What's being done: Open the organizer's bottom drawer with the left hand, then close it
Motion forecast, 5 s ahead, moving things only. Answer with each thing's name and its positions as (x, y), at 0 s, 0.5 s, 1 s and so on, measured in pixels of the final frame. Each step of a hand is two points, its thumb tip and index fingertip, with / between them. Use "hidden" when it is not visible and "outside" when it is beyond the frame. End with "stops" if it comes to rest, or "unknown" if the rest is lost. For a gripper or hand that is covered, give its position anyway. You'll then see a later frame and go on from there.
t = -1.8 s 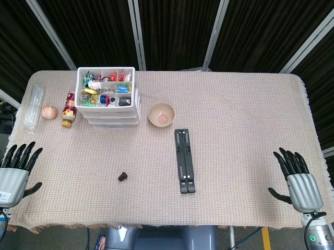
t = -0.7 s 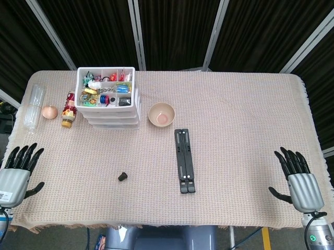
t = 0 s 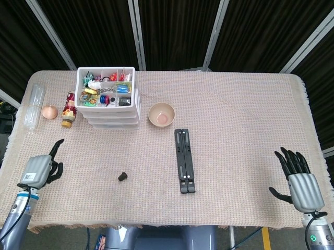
left robot hand: (62, 164)/(63, 140) (91, 152)/(91, 132) (108, 142)/(106, 124) (115, 139)/(114, 124) (118, 135)/(119, 122) (120, 133)/(121, 121) (121, 135)/(123, 124) (118, 142)/(122, 131) (107, 145)/(112, 132) (95, 138)/(102, 123) (97, 133)/(101, 121)

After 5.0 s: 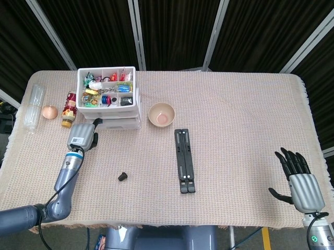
clear plastic drawer: (112, 113) (111, 121) (110, 130) (110, 134) stops
small black rubber cap: (123, 177) (123, 177) (123, 177) (123, 177) (123, 177) (123, 177) (123, 177) (123, 177) (123, 177) (126, 174) (125, 154)
blue binder clip: (99, 121) (97, 127) (96, 136) (95, 141) (95, 142) (95, 142) (95, 142) (95, 142) (95, 142) (95, 142) hidden
dark red bead: hidden hidden (113, 124) (108, 135) (106, 143) (108, 144) (108, 144) (108, 144) (108, 144) (108, 144) hidden
left robot hand: (97, 133)/(101, 121) (95, 137)/(99, 130) (92, 146)/(97, 140) (91, 149)/(96, 135) (95, 164)/(103, 142) (103, 184)/(113, 165) (115, 183)/(127, 164) (120, 184)/(133, 166) (121, 181)/(131, 167) (124, 178)/(133, 166) (123, 159)/(130, 146)

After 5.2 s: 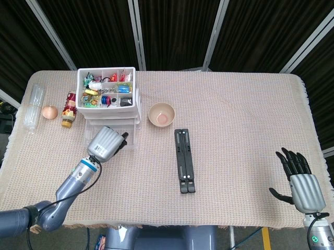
clear plastic drawer: (110, 134) (110, 134) (110, 134) (110, 134) (110, 132) (110, 127) (111, 120) (111, 113) (111, 109) stops
small black rubber cap: (123, 143) (112, 132) (111, 138) (111, 138) (111, 136) (110, 130) (111, 124) (111, 120) hidden hidden hidden
blue binder clip: hidden hidden hidden (95, 142) (95, 139) (95, 133) (96, 126) (97, 121) hidden hidden hidden
dark red bead: hidden (108, 144) (108, 144) (108, 144) (108, 141) (107, 136) (108, 128) (109, 123) hidden hidden hidden
left robot hand: (120, 147)/(127, 134) (108, 137)/(115, 122) (104, 146)/(114, 130) (105, 166)/(113, 159) (103, 173)/(112, 162) (103, 160)/(110, 150) (103, 149)/(109, 139) (102, 140)/(107, 130) (99, 136)/(102, 127) (83, 149)/(87, 138) (46, 177)/(49, 141)

